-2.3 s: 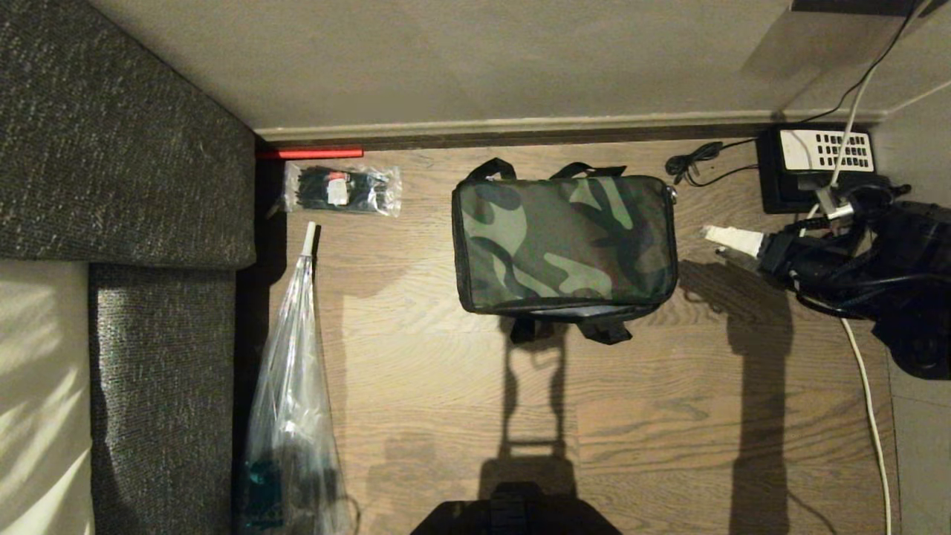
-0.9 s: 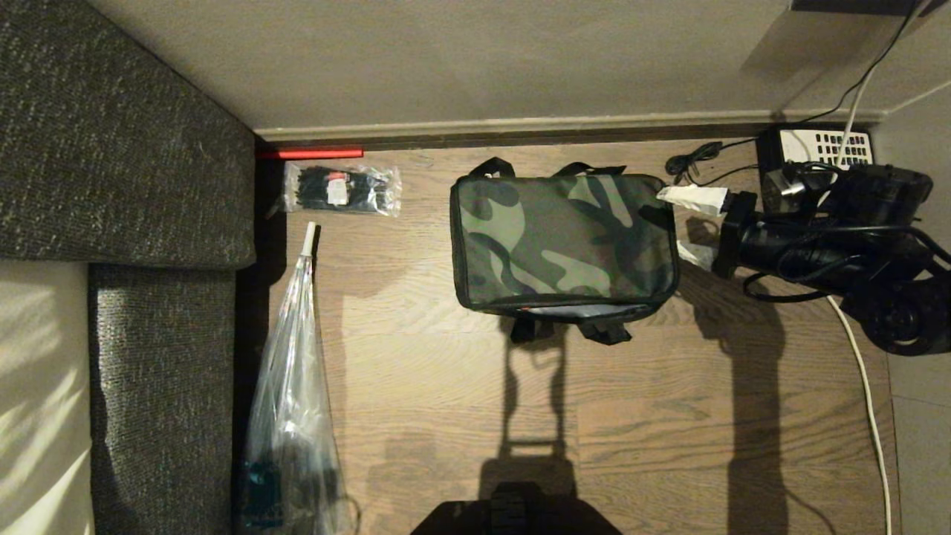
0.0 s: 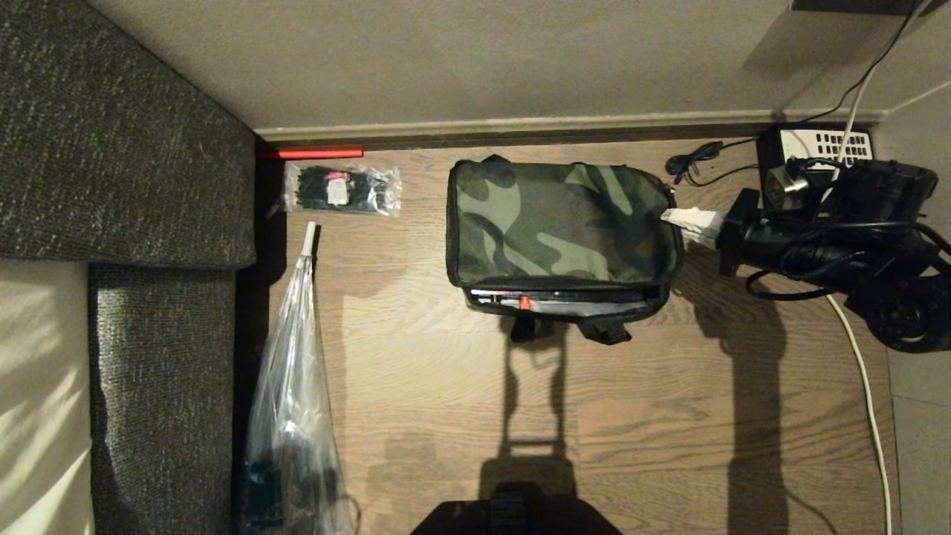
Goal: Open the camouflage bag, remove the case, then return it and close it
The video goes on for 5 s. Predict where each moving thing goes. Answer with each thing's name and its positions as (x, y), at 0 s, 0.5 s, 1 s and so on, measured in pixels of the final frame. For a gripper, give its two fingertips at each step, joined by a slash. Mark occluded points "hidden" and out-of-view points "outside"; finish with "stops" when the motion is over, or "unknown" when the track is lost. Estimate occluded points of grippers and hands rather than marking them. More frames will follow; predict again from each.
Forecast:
camouflage bag with red-lined lid: (563, 242) (563, 239) (568, 236) (569, 235) (569, 234) (569, 225) (569, 208) (567, 187) stops
robot's right gripper: (668, 208)/(669, 215) (671, 195)/(671, 197) (679, 162)/(679, 163) (684, 140)/(684, 146) (694, 101)/(690, 143) (698, 83)/(691, 139) (711, 64)/(700, 124) (734, 48)/(720, 106) (735, 104)/(730, 133) (765, 262)/(765, 263) (902, 461)/(904, 460)

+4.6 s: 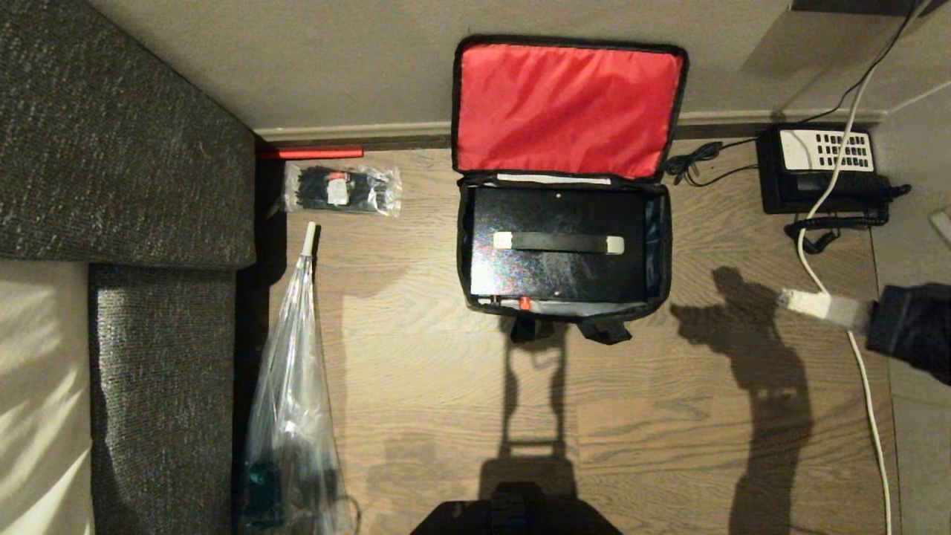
camouflage bag with red-lined lid: (566, 183) (566, 183) (566, 183) (566, 183) (565, 184) (561, 196) (556, 210) stops
black case with handle: (559, 248) (559, 248) (559, 248) (559, 248) (558, 249) (554, 257) (550, 267) stops
robot's right gripper: (787, 295)/(788, 295) (922, 503)/(924, 502) outside outside outside outside outside outside outside outside outside

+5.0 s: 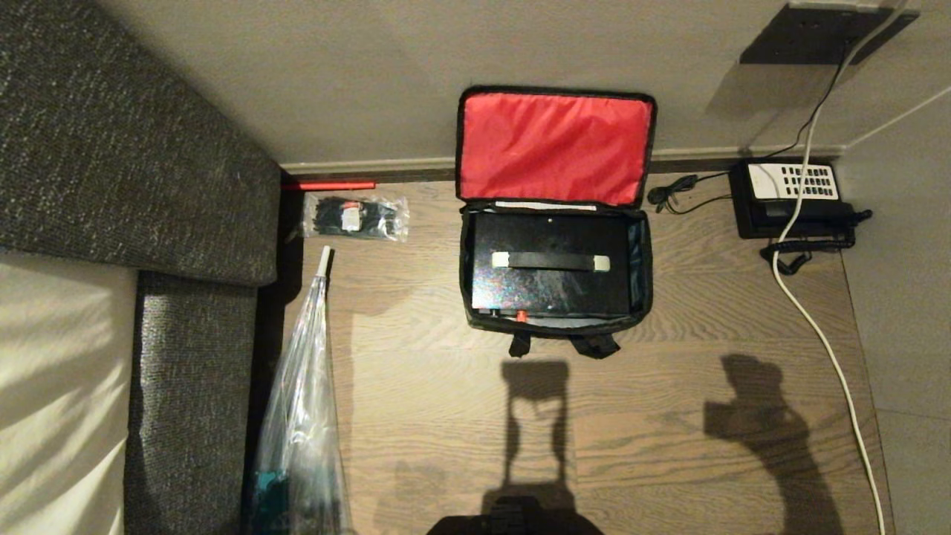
robot's right gripper: outside (635, 282)/(643, 280) (563, 312)/(597, 278) (575, 269)/(598, 211) (552, 275)/(567, 218) (544, 264)/(561, 211) (556, 261)/(569, 210) (567, 231)/(588, 183) (571, 234)/(586, 199) (570, 229)/(572, 224) (568, 227)/(571, 222)

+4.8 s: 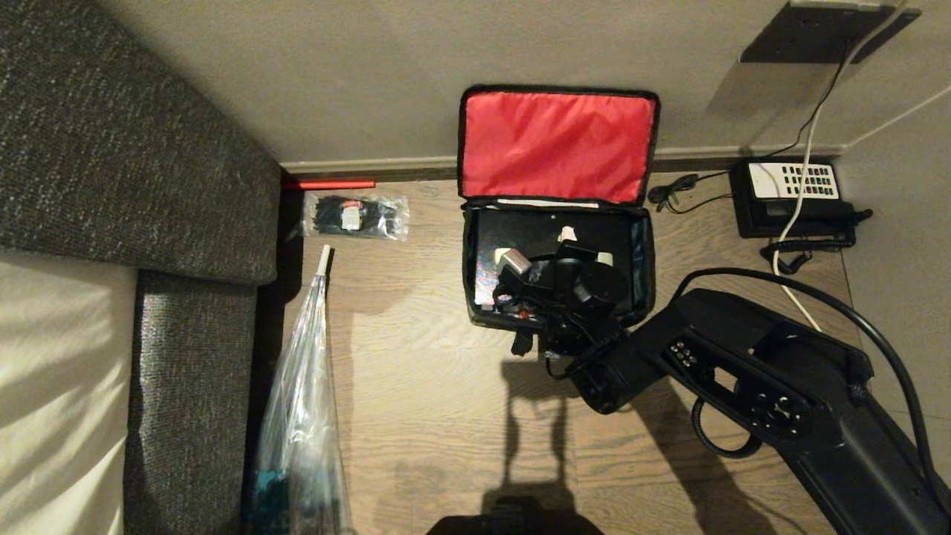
camouflage bag with red-lined lid: (559, 208) (576, 195) (589, 184) (579, 186) (585, 192) (594, 196) stops
black case with handle: (554, 265) (566, 237) (576, 212) (576, 212) (579, 219) (586, 221) (595, 210) (606, 200) (624, 201) (652, 212) (715, 218)
robot's right gripper: (566, 231)/(568, 226) (584, 202)/(587, 197) (592, 149)/(596, 143) (596, 147)/(600, 141) (594, 169)/(598, 163) (601, 170)/(605, 164) (616, 143)/(621, 137) (629, 120)/(635, 112) (660, 110)/(667, 101) (708, 132)/(715, 123) (788, 142)/(797, 133)

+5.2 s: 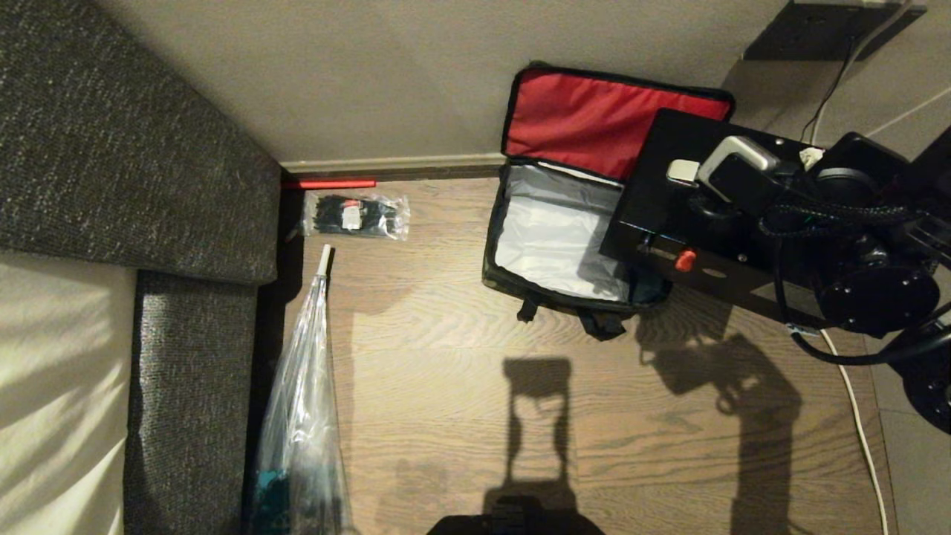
black case with handle: (740, 218) (795, 229) (833, 240) (819, 253) (797, 268) (783, 283) stops
robot's right gripper: (822, 144)/(832, 135) (896, 154)/(907, 145) outside outside (898, 231)/(906, 225) (852, 260)/(858, 254) (796, 327)/(821, 294) (811, 318)/(840, 285) outside outside outside

